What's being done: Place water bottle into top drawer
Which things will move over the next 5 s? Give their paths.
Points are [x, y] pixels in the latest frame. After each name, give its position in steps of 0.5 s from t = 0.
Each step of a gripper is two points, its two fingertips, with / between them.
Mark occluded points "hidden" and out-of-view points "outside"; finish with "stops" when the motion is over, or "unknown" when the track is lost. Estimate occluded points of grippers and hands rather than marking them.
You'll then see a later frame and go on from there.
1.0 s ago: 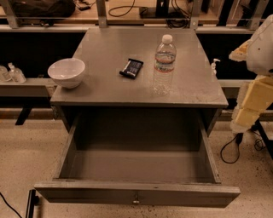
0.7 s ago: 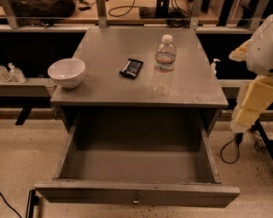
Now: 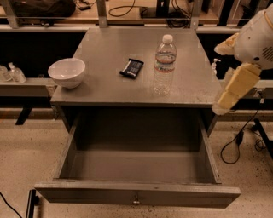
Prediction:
clear plastic water bottle: [164, 67] [164, 67] [164, 67] [165, 67] [166, 67] [167, 68] [175, 77] [171, 87] [166, 90] [141, 107] [113, 115]
robot gripper: [217, 112]/[215, 50] [193, 96]/[199, 43] [170, 81]/[183, 36] [155, 69]/[171, 33] [155, 65]/[166, 40] [156, 60]/[161, 47] [165, 65]/[168, 55] [160, 76]/[164, 67] [156, 79]/[160, 71] [128, 100]/[133, 90] [99, 112]/[104, 99]

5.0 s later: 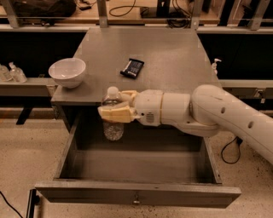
clear plastic water bottle: [113, 115] [101, 123] [93, 128] [79, 139] [73, 145] [74, 150] [75, 153] [79, 155] [87, 155] stops
robot gripper: [99, 112]/[104, 99] [87, 123]/[92, 108] [79, 128]/[85, 113] [66, 138]/[72, 123] [58, 145]/[65, 129] [60, 150]/[66, 135] [61, 154]/[68, 139] [65, 155]/[71, 140] [72, 154]/[78, 139] [71, 154]/[77, 139] [70, 153]/[76, 138]

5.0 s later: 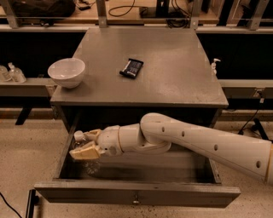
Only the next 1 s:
robot gripper: [70, 153]/[76, 138] [70, 163]/[82, 132] [70, 172]/[89, 127]

